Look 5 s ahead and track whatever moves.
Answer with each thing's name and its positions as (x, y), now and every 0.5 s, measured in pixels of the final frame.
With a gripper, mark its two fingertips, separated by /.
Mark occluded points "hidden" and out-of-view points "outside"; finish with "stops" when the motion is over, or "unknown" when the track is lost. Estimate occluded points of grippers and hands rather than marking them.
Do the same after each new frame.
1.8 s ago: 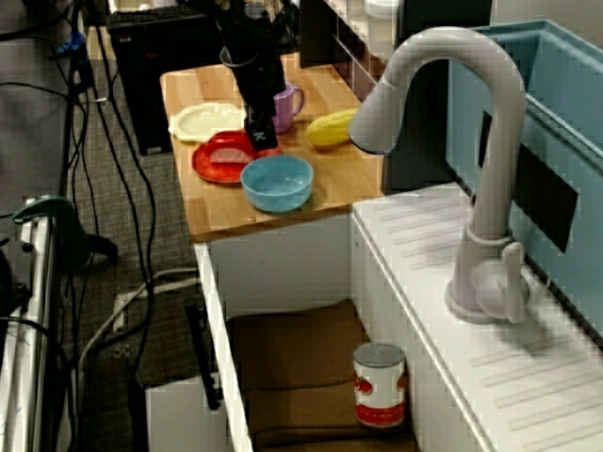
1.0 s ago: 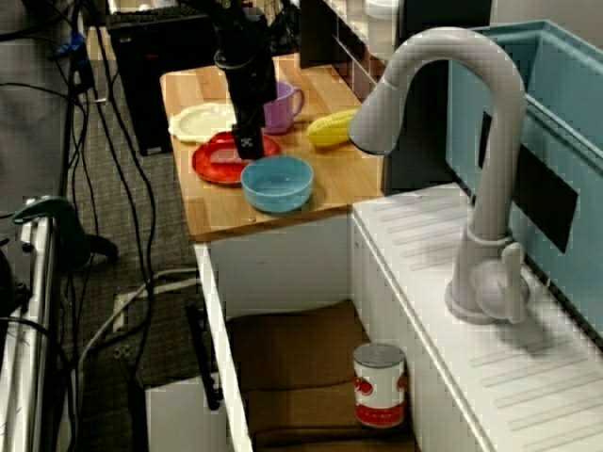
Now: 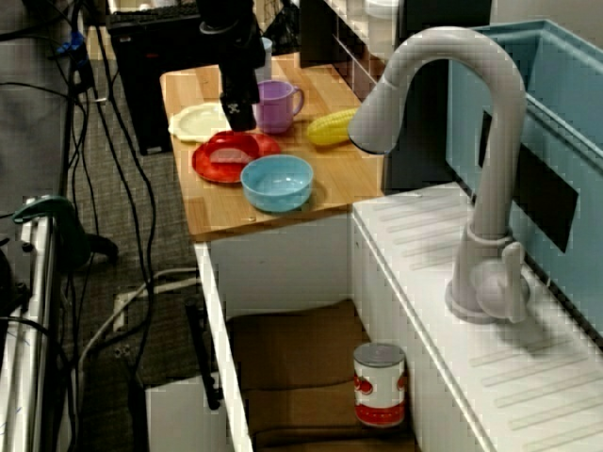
red and white toy sushi: (232, 148) (232, 148) (232, 148) (232, 148) (232, 148) (233, 149) (233, 149) (233, 141) (233, 127) (237, 99) (240, 66)
black robot gripper: (243, 128)/(252, 98) (238, 133)/(247, 103) (232, 138)/(242, 107) (227, 143)/(237, 112) (225, 148)/(235, 120) (225, 153)/(233, 128) (224, 158)/(231, 136) (222, 152)/(229, 132) (220, 137)/(228, 119) (224, 110)/(232, 92) (225, 79)/(234, 61)

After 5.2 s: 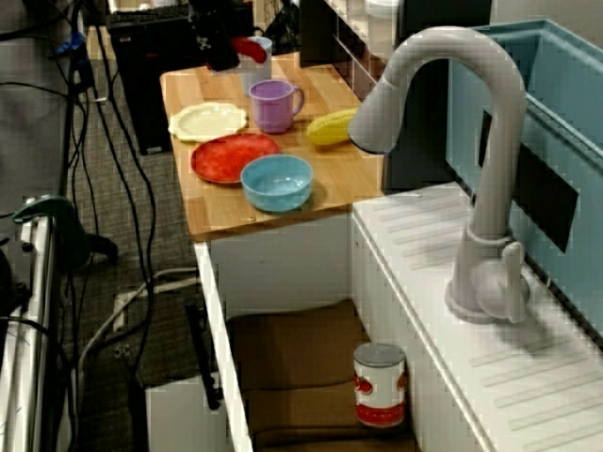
red and white toy sushi: (239, 55) (248, 83) (256, 110) (264, 136) (271, 155) (278, 173) stops
black robot gripper: (224, 68)/(233, 50) (232, 97)/(241, 78) (240, 126)/(249, 106) (248, 152)/(257, 129) (253, 163)/(263, 134) (258, 175)/(270, 138) (258, 156)/(269, 120) (253, 126)/(263, 93) (261, 114)/(269, 82) (271, 112)/(278, 80) (270, 108)/(277, 76)

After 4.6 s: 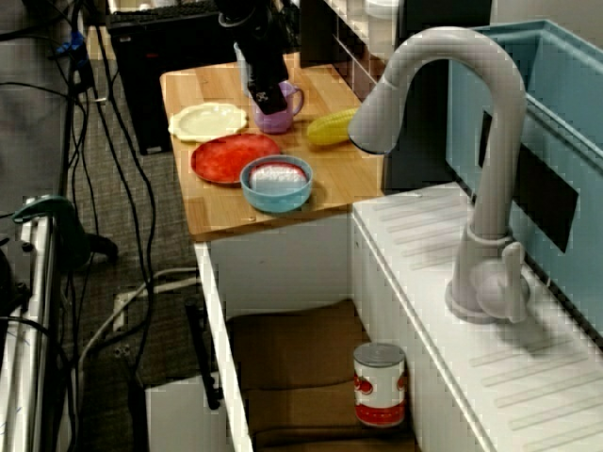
purple mug: (275, 106) (275, 106) (275, 106) (275, 106) (275, 106) (275, 106) (275, 106) (274, 107) (275, 101) (273, 87) (266, 76)
black robot gripper: (273, 111)/(280, 79) (270, 107)/(277, 75) (266, 102)/(274, 71) (264, 106)/(271, 74) (264, 108)/(271, 76) (268, 116)/(275, 83) (268, 128)/(274, 99) (267, 133)/(272, 112) (270, 125)/(273, 110) (267, 111)/(271, 96) (258, 100)/(263, 85)

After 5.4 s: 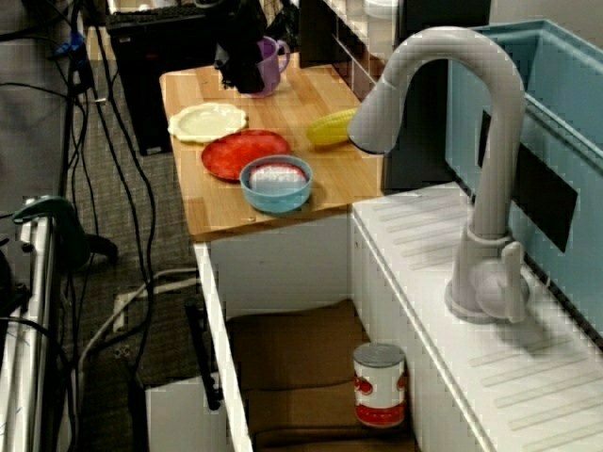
purple mug: (261, 68) (276, 76) (291, 84) (309, 92) (329, 99) (325, 107) (325, 115) (324, 120) (318, 129) (317, 137) (318, 145)
black robot gripper: (250, 91)/(256, 76) (265, 102)/(271, 86) (280, 112)/(285, 96) (299, 119)/(303, 103) (320, 123)/(324, 107) (315, 131)/(319, 115) (315, 139)/(320, 123) (313, 144)/(318, 128) (308, 153)/(313, 137) (307, 161)/(312, 145) (308, 166)/(316, 143)

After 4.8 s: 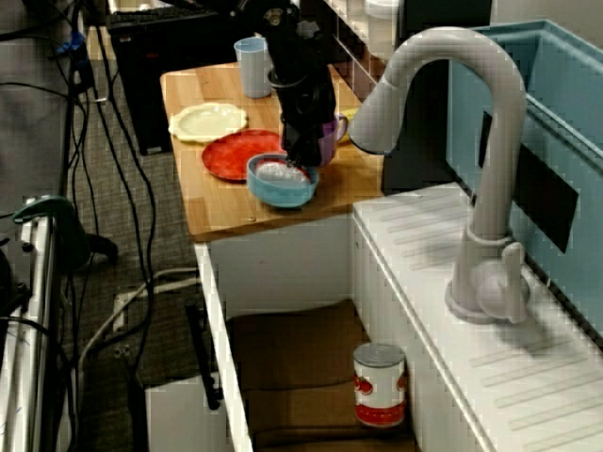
black robot gripper: (307, 165)/(313, 149) (307, 168)/(319, 137) (301, 170)/(315, 137) (295, 156)/(311, 123) (288, 140)/(304, 108) (278, 122)/(293, 91) (262, 118)/(275, 86) (250, 123)/(261, 89) (254, 135)/(262, 99) (252, 133)/(262, 98) (250, 131)/(262, 97)

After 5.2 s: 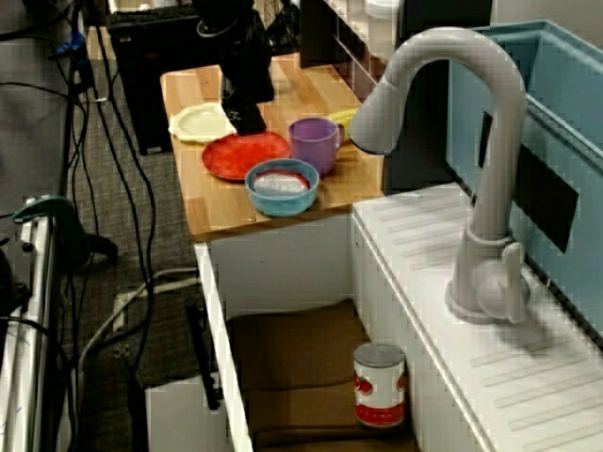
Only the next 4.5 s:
black robot gripper: (252, 133)/(265, 99) (279, 108)/(284, 76) (301, 101)/(302, 71) (294, 105)/(298, 75) (287, 110)/(293, 79) (277, 116)/(286, 85) (259, 131)/(271, 98) (257, 140)/(267, 114) (265, 145)/(269, 130) (261, 154)/(266, 137)

